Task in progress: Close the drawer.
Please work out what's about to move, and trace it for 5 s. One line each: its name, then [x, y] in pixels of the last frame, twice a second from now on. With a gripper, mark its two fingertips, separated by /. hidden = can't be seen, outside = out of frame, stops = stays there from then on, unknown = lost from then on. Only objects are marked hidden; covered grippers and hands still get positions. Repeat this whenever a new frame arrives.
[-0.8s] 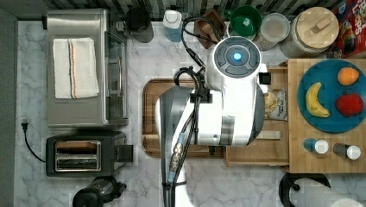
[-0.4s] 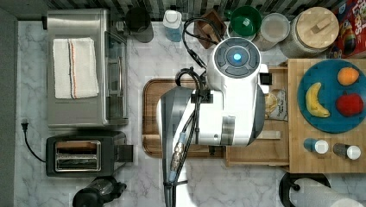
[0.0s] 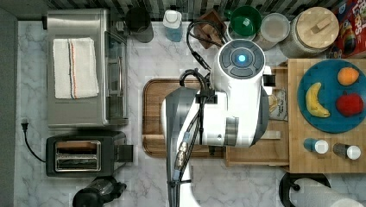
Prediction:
wooden drawer with black handle: [256, 116] [256, 116] [256, 116] [256, 116] [256, 116] [256, 116] [260, 116] [266, 116] [277, 116] [300, 116] [313, 116]
bag of potato chips: [262, 104] [262, 104] [262, 104] [262, 104] [262, 104] [262, 104] [267, 104] [273, 104] [284, 104] hidden hidden
pale rectangular bar: [264, 135] [264, 135] [264, 135] [264, 135] [264, 135] [264, 135] [268, 135] [274, 135] [285, 135] hidden hidden
gripper: [225, 100]/[219, 94] [221, 104]/[198, 93] [197, 101]/[178, 98] [179, 100]/[174, 100] [182, 104]/[177, 104] [193, 117]/[189, 117] [210, 122]/[205, 122] [217, 116]/[213, 117] [229, 115]/[225, 116] [253, 114]/[248, 115] [272, 113]/[268, 114]

